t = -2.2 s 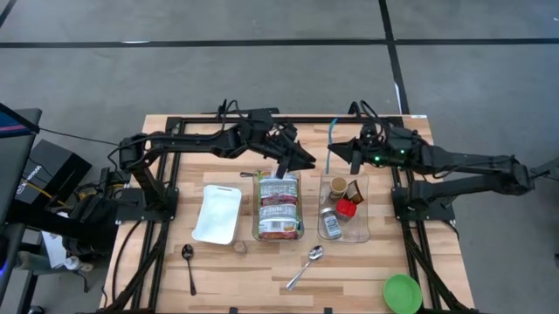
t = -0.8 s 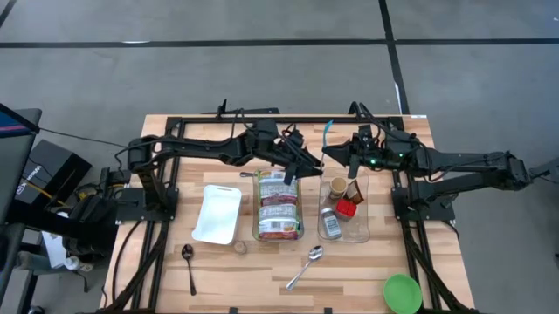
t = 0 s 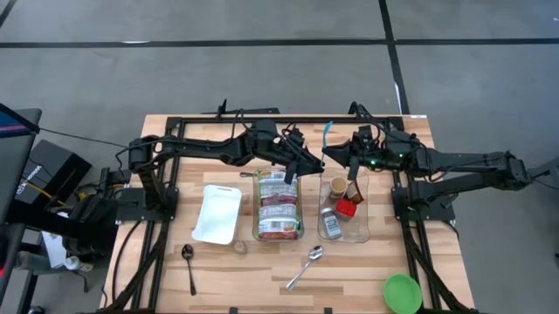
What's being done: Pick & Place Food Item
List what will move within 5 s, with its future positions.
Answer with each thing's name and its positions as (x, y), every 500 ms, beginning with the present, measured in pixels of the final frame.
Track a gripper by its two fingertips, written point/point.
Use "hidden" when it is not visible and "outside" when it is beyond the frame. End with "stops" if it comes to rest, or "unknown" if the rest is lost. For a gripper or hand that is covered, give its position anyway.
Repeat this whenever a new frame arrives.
teal plastic spoon: (325, 144) (325, 145) (324, 146) (324, 147) (324, 147) (316, 132) (295, 130) (252, 147) (224, 173) (222, 192) (220, 206)
robot's left gripper: (324, 167)/(323, 172) (324, 168)/(323, 171) (324, 169)/(323, 171) (324, 169)/(323, 171) (323, 169)/(323, 171) (319, 153)/(318, 155) (293, 152)/(294, 154) (244, 168)/(245, 170) (212, 192)/(214, 194) (211, 215)/(213, 217) (210, 225)/(212, 227)
robot's right gripper: (322, 149)/(322, 148) (322, 149)/(322, 148) (322, 149)/(322, 149) (322, 150)/(322, 148) (323, 151)/(324, 146) (333, 149)/(334, 145) (334, 150)/(334, 149) (332, 152)/(332, 152) (324, 157)/(324, 157) (318, 161)/(318, 161) (316, 163)/(316, 163)

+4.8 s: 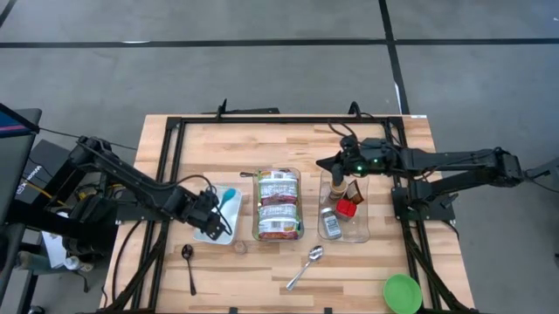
teal plastic spoon: (221, 204) (219, 209) (219, 210) (221, 214) (223, 217) stops
robot's left gripper: (211, 221)/(213, 223) (207, 226)/(209, 228) (207, 227)/(210, 229) (207, 225)/(210, 228) (209, 226)/(213, 229) (228, 214)/(228, 215) (231, 210)/(231, 210) (226, 250)/(226, 250) (200, 296)/(200, 296) (199, 270)/(199, 270) (203, 280)/(203, 280)

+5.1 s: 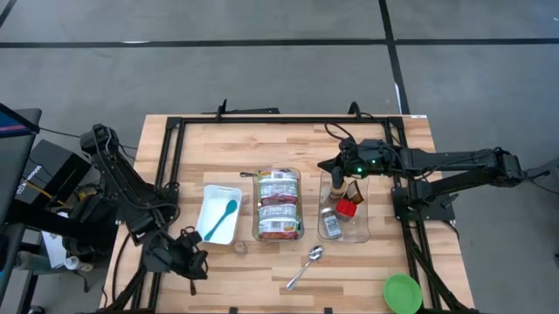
robot's left gripper: (206, 279)/(206, 279) (223, 266)/(223, 266) (224, 264)/(224, 264) (230, 256)/(230, 256) (239, 242)/(239, 242) (241, 238)/(241, 238) (232, 262)/(232, 262) (196, 272)/(196, 272) (180, 265)/(179, 265) (185, 263)/(185, 263) (186, 267)/(186, 267)
robot's right gripper: (318, 165)/(318, 165) (331, 168)/(331, 168) (346, 164)/(346, 164) (345, 174)/(345, 174) (349, 179)/(349, 179) (346, 182)/(346, 182) stops

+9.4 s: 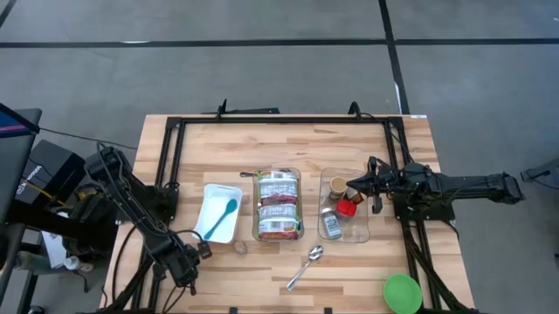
black spoon: (190, 267) (190, 267) (191, 267) (192, 268) (193, 270) (195, 272) (200, 267) (208, 257) (213, 246) (215, 235) (215, 224)
robot's left gripper: (192, 267)/(186, 270) (192, 267)/(186, 270) (192, 268)/(188, 270) (194, 271)/(193, 271) (194, 272)/(193, 273) (196, 275)/(196, 275) (198, 273)/(198, 273) (210, 258)/(210, 259) (217, 245)/(216, 246) (219, 235)/(219, 236) (220, 225)/(220, 226)

